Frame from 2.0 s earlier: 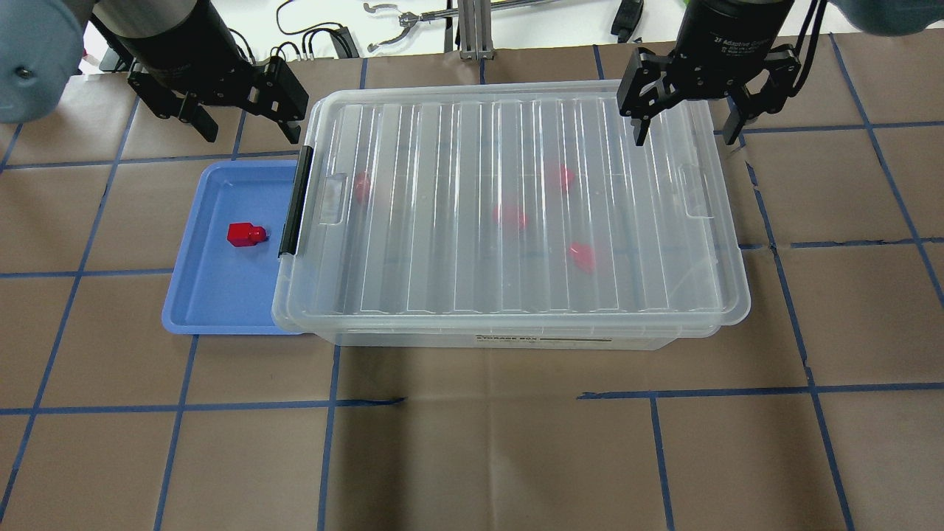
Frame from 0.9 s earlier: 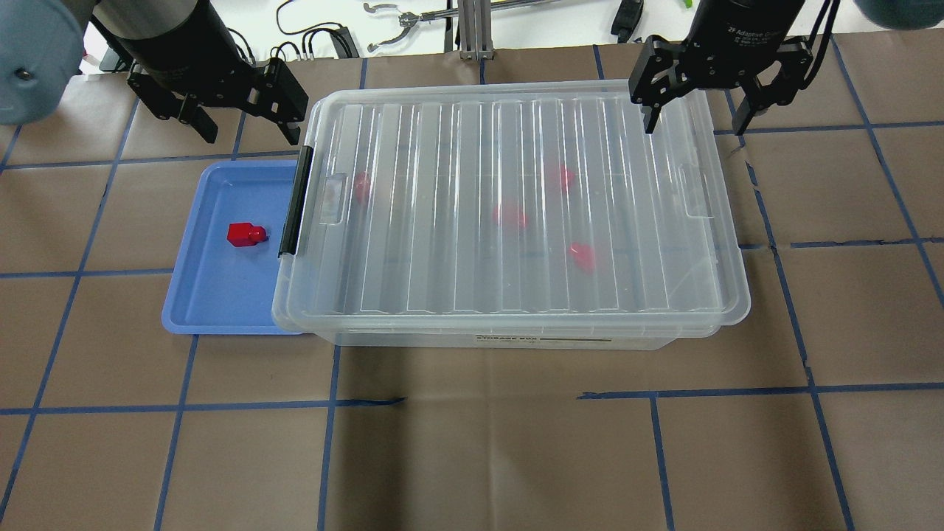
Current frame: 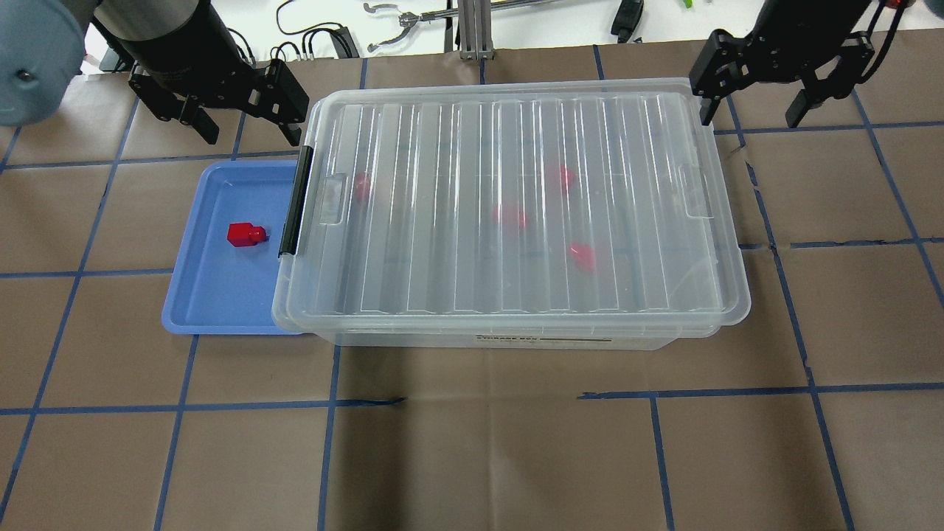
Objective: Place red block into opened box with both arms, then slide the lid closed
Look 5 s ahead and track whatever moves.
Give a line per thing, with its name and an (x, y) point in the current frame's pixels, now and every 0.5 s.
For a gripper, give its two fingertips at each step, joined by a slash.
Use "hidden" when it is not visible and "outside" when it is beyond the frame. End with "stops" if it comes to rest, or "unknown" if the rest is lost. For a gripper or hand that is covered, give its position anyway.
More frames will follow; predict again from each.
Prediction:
clear plastic lid: (515, 204) (515, 204) (515, 204) (530, 204) (552, 204) (596, 204) (634, 204) (664, 204) (691, 205) stops
robot's left gripper: (219, 138)/(295, 139) (220, 139)/(295, 140) (221, 138)/(296, 139) (218, 137)/(293, 139) (220, 135)/(290, 149) (224, 127)/(279, 160) (232, 128)/(267, 178) (210, 143)/(237, 202) (198, 167)/(213, 229) (171, 175)/(170, 235) (182, 178)/(171, 231)
robot's right gripper: (705, 121)/(784, 124) (716, 164)/(786, 170) (711, 210)/(778, 211) (720, 219)/(786, 216) (754, 213)/(820, 208) (801, 215)/(868, 210) (842, 218)/(910, 215) (879, 220)/outside (904, 223)/outside (918, 201)/outside (856, 149)/(938, 145)

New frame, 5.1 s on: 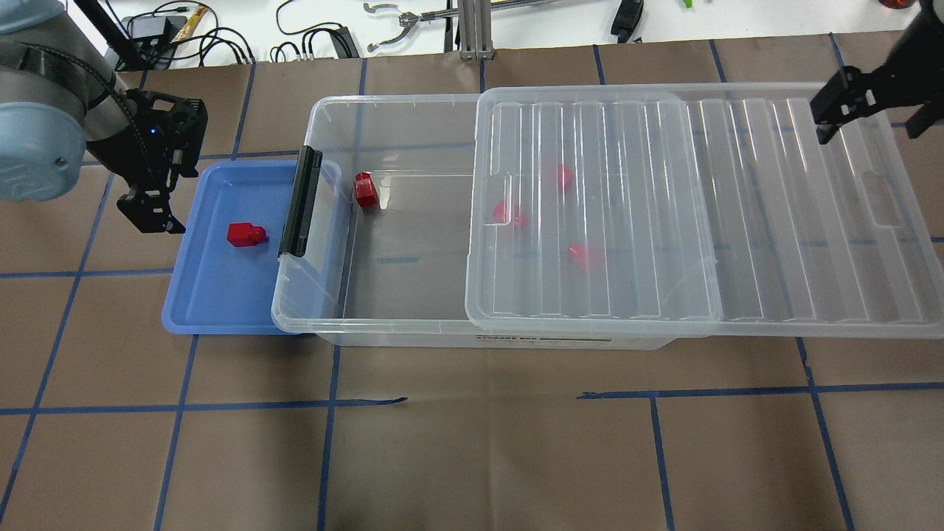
red block: (246, 235) (246, 235) (246, 235) (246, 235) (244, 228) (229, 209) (228, 182) (292, 170) (363, 190) (387, 226) (395, 247)
robot's left gripper: (190, 179)/(179, 230) (223, 190)/(211, 235) (242, 204)/(231, 246) (252, 216)/(244, 253) (249, 224)/(246, 240) (233, 206)/(230, 224) (223, 177)/(219, 196) (293, 162)/(291, 182) (371, 183)/(370, 202) (389, 224)/(389, 242) (396, 240)/(396, 258)
robot's right gripper: (824, 137)/(906, 133) (674, 120)/(757, 119) (639, 147)/(721, 147) (641, 150)/(724, 151) stops

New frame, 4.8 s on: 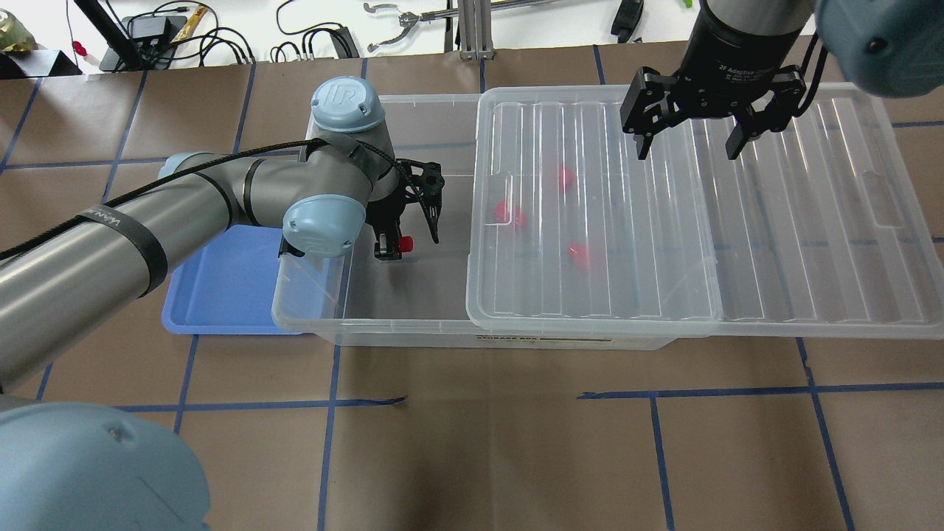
clear plastic lid: (693, 205) (693, 205) (693, 205) (693, 205) (693, 205) (693, 205) (693, 205) (684, 205) (674, 205) (654, 205) (625, 205)
robot's left gripper: (395, 238)/(394, 255) (396, 236)/(396, 260) (390, 204)/(390, 250) (366, 171)/(369, 222) (334, 124)/(353, 178) (281, 115)/(327, 159) (234, 129)/(302, 153) (197, 137)/(275, 141) stops
robot's right gripper: (644, 153)/(726, 154) (644, 153)/(726, 154) (675, 144)/(757, 144) (824, 136)/(904, 135) (937, 158)/outside outside (942, 209)/outside (926, 218)/outside (904, 225)/outside (884, 223)/outside (852, 222)/(919, 219)

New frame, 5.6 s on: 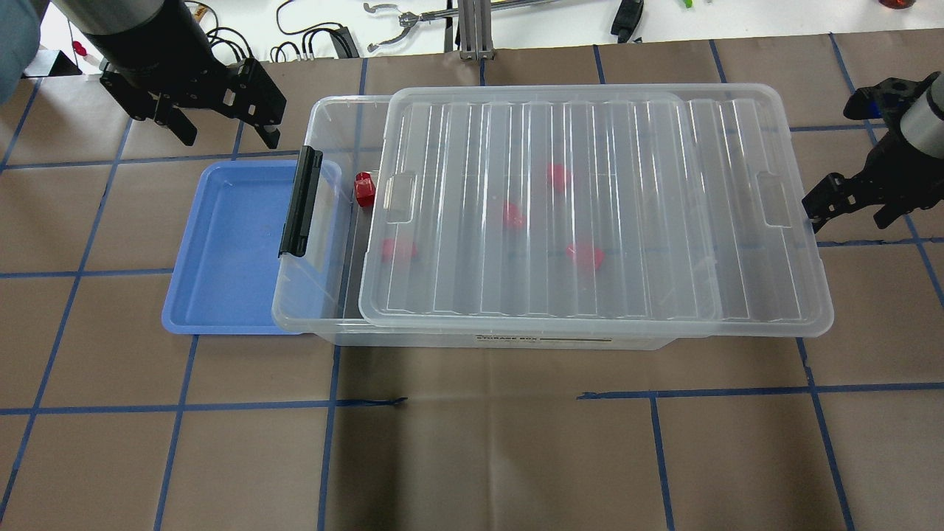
clear plastic lid: (587, 205) (558, 205) (539, 205) (520, 205) (506, 205) stops
robot's right gripper: (812, 227)/(877, 223) (780, 224)/(843, 220) (756, 226)/(817, 225) (732, 229)/(792, 229) (720, 226)/(780, 225) (735, 193)/(801, 189) (688, 173)/(760, 168) (632, 166)/(711, 165) (638, 163)/(721, 161) stops

